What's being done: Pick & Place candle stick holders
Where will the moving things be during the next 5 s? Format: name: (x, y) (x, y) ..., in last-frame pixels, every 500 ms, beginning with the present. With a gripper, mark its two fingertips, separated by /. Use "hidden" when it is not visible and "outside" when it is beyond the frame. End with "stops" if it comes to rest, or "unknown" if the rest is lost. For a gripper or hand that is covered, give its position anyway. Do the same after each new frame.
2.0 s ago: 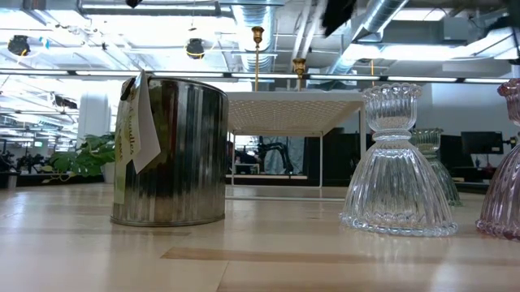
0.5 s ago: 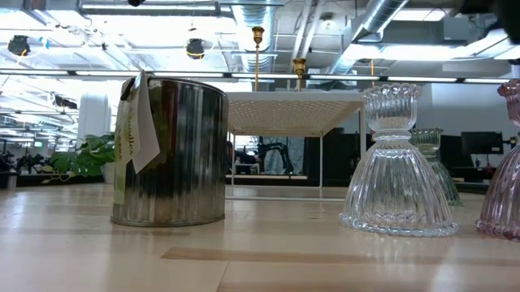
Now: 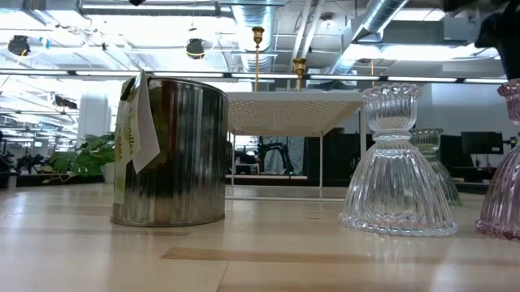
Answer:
green glass candlestick holder: (429, 168) (429, 168) (429, 168) (429, 168) (429, 168) (426, 168) (429, 147) (405, 105) (350, 83) (294, 80) (271, 84)
right gripper: (518, 91)/(510, 81) (481, 116)/(477, 107) (425, 132)/(417, 131) (423, 133)/(407, 135) (428, 140)/(409, 142) (425, 145)/(413, 145) (429, 126)/(421, 125) (406, 83)/(399, 82) (350, 62)/(349, 61) (293, 60)/(297, 60) (270, 63)/(274, 64)

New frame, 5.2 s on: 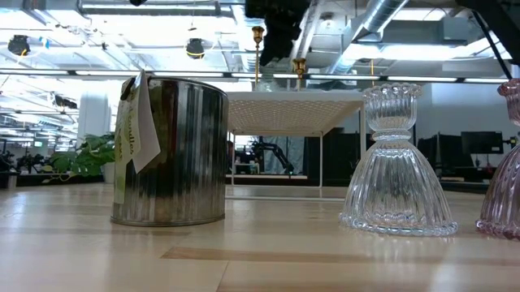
green glass candlestick holder: (263, 87) (256, 89) (253, 89) (253, 89) (253, 89) (253, 90) (253, 91) (253, 92) (250, 96) stops
right gripper: (262, 66)/(266, 66) (251, 71)/(255, 71) (240, 65)/(243, 71) (258, 41)/(261, 45) (275, 17)/(279, 18) (273, 33)/(275, 33) (265, 60)/(266, 58) (258, 86)/(257, 83) (249, 94)/(251, 92) (276, 50)/(276, 47) (334, 33)/(332, 29)
left gripper: (136, 6)/(139, 5) (136, 6)/(139, 5) (136, 6)/(139, 5) (136, 6)/(139, 5) (136, 6)/(139, 5) (136, 6)/(139, 5) (136, 6)/(139, 5) (136, 6)/(139, 5) (136, 6)/(139, 5) (130, 11)/(135, 9) (104, 26)/(116, 27)

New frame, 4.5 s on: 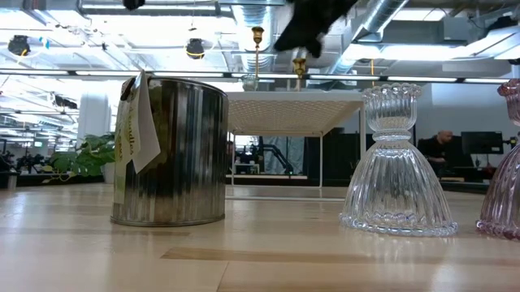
right gripper: (276, 50)/(276, 47) (334, 33)/(332, 29) (382, 23)/(378, 20) (413, 26)/(409, 23) (437, 37)/(432, 33) (449, 59)/(443, 54) (461, 81)/(455, 75) (475, 99)/(467, 94) (490, 116)/(481, 111) (499, 122)/(489, 118) (518, 144)/(504, 140)
left gripper: (130, 11)/(135, 9) (104, 26)/(116, 27) (84, 42)/(100, 43) (73, 60)/(87, 59) (68, 71)/(82, 68) (73, 71)/(87, 67) (78, 70)/(92, 67) (81, 70)/(96, 67) (84, 70)/(98, 67) (86, 70)/(101, 67) (88, 70)/(102, 67)

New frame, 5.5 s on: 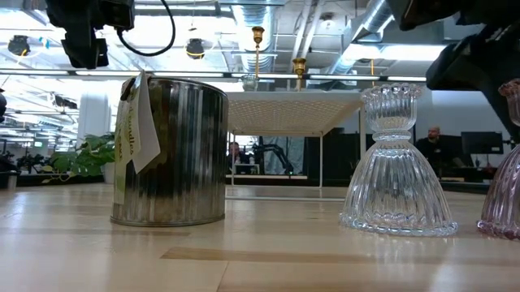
pink glass candlestick holder: (515, 162) (511, 138) (475, 55) (380, 64) (315, 87) (301, 94) stops
right gripper: (518, 144)/(516, 141) (517, 117)/(511, 117) (486, 28)/(468, 30) (395, 40)/(372, 41) (321, 72)/(312, 72) (303, 83)/(299, 83) (302, 83)/(298, 82) (301, 85)/(298, 83) (295, 72)/(294, 70) (314, 23)/(311, 19) outside
left gripper: (89, 70)/(103, 67) (91, 70)/(104, 66) (93, 70)/(106, 66) (96, 70)/(108, 66) (100, 70)/(110, 66) (103, 70)/(112, 65) (106, 70)/(114, 65) (108, 70)/(116, 64) (110, 70)/(117, 64) stops

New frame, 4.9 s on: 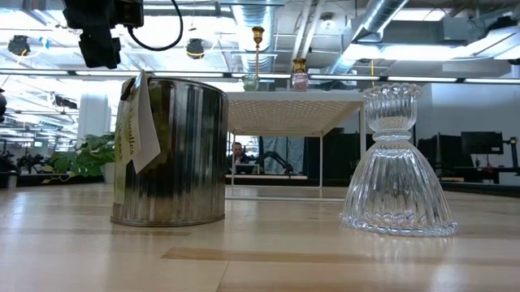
candle tin with orange label: hidden hidden hidden hidden hidden (509, 112) (445, 81) (346, 41) (272, 43) (243, 56) (244, 68)
right gripper: outside (513, 34)/(494, 31) (517, 55)/(509, 50) (518, 85)/(518, 78) (518, 112)/(518, 106) (518, 97)/(505, 93) (457, 55)/(444, 53) (364, 19)/(360, 17) (292, 22)/(289, 20) (259, 34)/(256, 32) (257, 46)/(253, 44)
left gripper: (112, 70)/(118, 64) (118, 70)/(122, 65) (121, 69)/(124, 65) (123, 69)/(127, 65) (125, 69)/(129, 65) (127, 68)/(130, 65) (128, 68)/(131, 65) (129, 67)/(132, 64) stops

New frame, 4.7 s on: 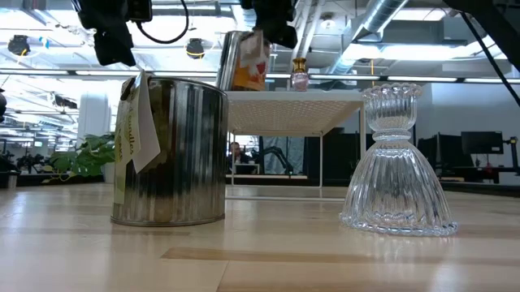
candle tin with orange label: (243, 64) (245, 71) (250, 74) (251, 75) (251, 75) (252, 75) (253, 77) (250, 81) stops
right gripper: (257, 41)/(253, 39) (257, 49)/(253, 47) (258, 52)/(254, 49) (264, 44)/(261, 42) (270, 35)/(269, 32) (265, 48)/(264, 45) (259, 67)/(258, 62) (271, 65)/(270, 61) (349, 41)/(346, 37) (406, 33)/(403, 29) (430, 11)/(427, 8)
left gripper: (132, 66)/(134, 63) (132, 66)/(135, 63) (133, 66)/(136, 63) (134, 66)/(136, 62) (134, 66)/(136, 62) (134, 66)/(136, 62) (134, 66)/(137, 62) (135, 65)/(137, 62) (133, 64)/(136, 61) (73, 55)/(95, 60) (73, 63)/(100, 60)

